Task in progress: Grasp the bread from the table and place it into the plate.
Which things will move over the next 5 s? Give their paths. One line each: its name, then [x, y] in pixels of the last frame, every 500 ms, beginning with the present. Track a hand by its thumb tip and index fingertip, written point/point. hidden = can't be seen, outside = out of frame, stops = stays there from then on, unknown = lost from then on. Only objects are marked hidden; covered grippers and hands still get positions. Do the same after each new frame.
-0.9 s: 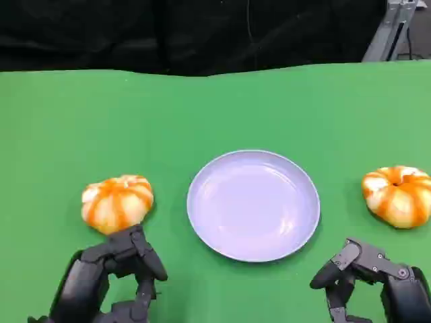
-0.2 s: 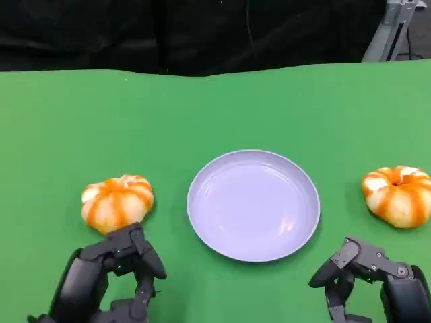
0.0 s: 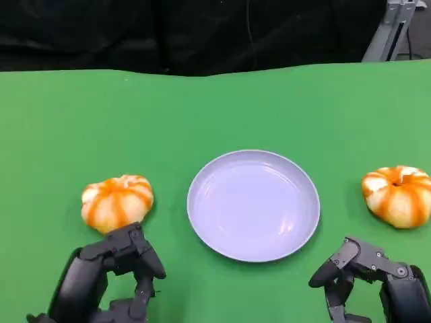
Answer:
orange striped bread roll: [117, 204] [117, 204] [117, 204] [117, 204] [117, 204] [123, 174] [178, 165] [228, 170] [243, 193] [245, 197] [245, 197]
left robot hand: [146, 273]/[164, 277] [160, 258]/[171, 209] [137, 230]/[150, 161] [129, 230]/[145, 165] [128, 225]/[145, 179] [148, 194]/[156, 174] [199, 192]/[210, 170] [244, 200]/[259, 177] [244, 219]/[283, 165] [247, 224]/[273, 150] [200, 231]/[225, 186]
right robot hand: [330, 281]/[310, 285] [328, 282]/[307, 285] [329, 281]/[309, 283] [330, 281]/[309, 284] [329, 283]/[308, 287] [329, 283]/[308, 287] [328, 283]/[307, 286] [326, 282]/[304, 285] [325, 282]/[303, 286] [324, 284]/[302, 287] [323, 286]/[300, 289]

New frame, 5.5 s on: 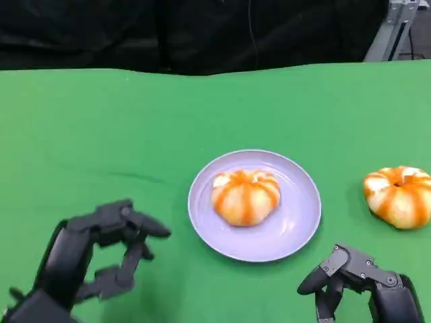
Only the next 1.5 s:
left robot hand: [141, 239]/[169, 234] [141, 251]/[165, 250] [142, 264]/[161, 266] [142, 277]/[158, 281]
right robot hand: [321, 289]/[298, 292] [323, 287]/[301, 290] [326, 285]/[304, 288] [328, 283]/[307, 287]

